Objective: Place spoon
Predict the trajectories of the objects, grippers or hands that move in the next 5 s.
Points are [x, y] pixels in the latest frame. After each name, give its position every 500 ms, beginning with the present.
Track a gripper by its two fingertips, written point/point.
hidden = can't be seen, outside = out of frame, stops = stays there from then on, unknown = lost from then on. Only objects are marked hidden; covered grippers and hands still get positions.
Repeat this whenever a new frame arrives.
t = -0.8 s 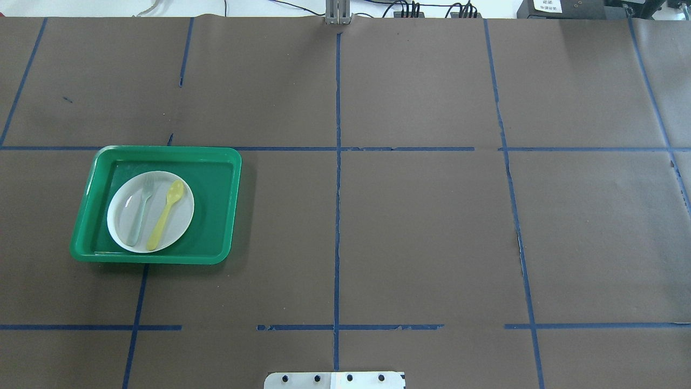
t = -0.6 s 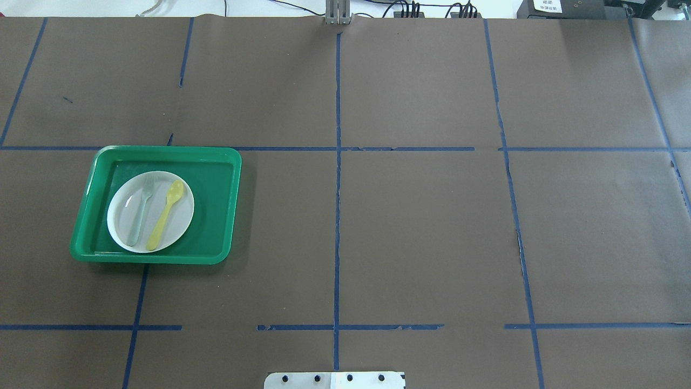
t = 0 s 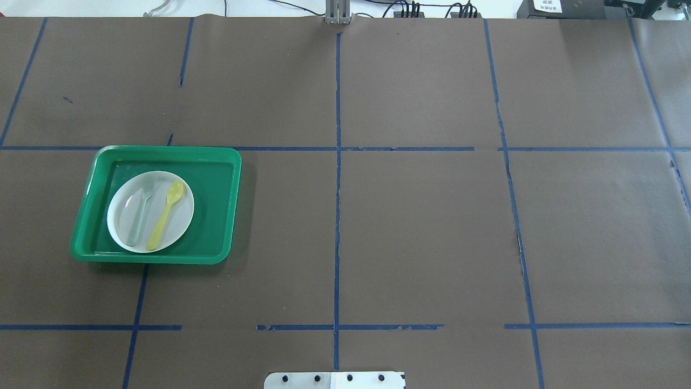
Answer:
yellow plastic spoon: [165, 214] [165, 214] [165, 214] [165, 214] [165, 214] [165, 214] [165, 214] [165, 214] [167, 213] [190, 209] [211, 206]
robot's left gripper: outside outside outside/[0, 156] [74, 171]/[108, 176] [135, 191]/[167, 198] [150, 204]/[177, 211] [155, 209]/[178, 216] [159, 212]/[174, 216] [165, 214]/[171, 216] [187, 207]/[193, 207] [210, 208]/[217, 208]

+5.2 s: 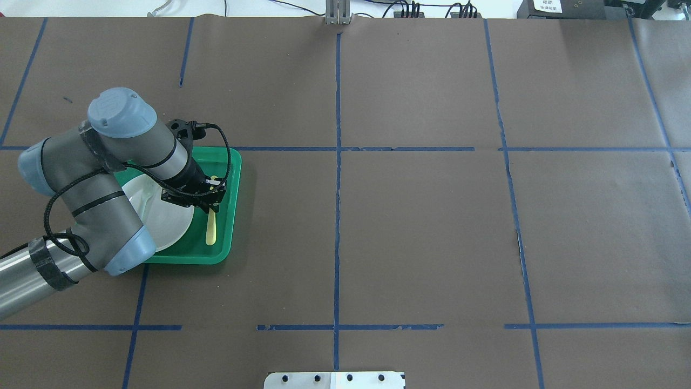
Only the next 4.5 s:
robot's left gripper: [211, 211]/[218, 210] [210, 210]/[218, 209] [162, 150]/[193, 148] [19, 101]/[53, 106] outside outside outside outside outside outside

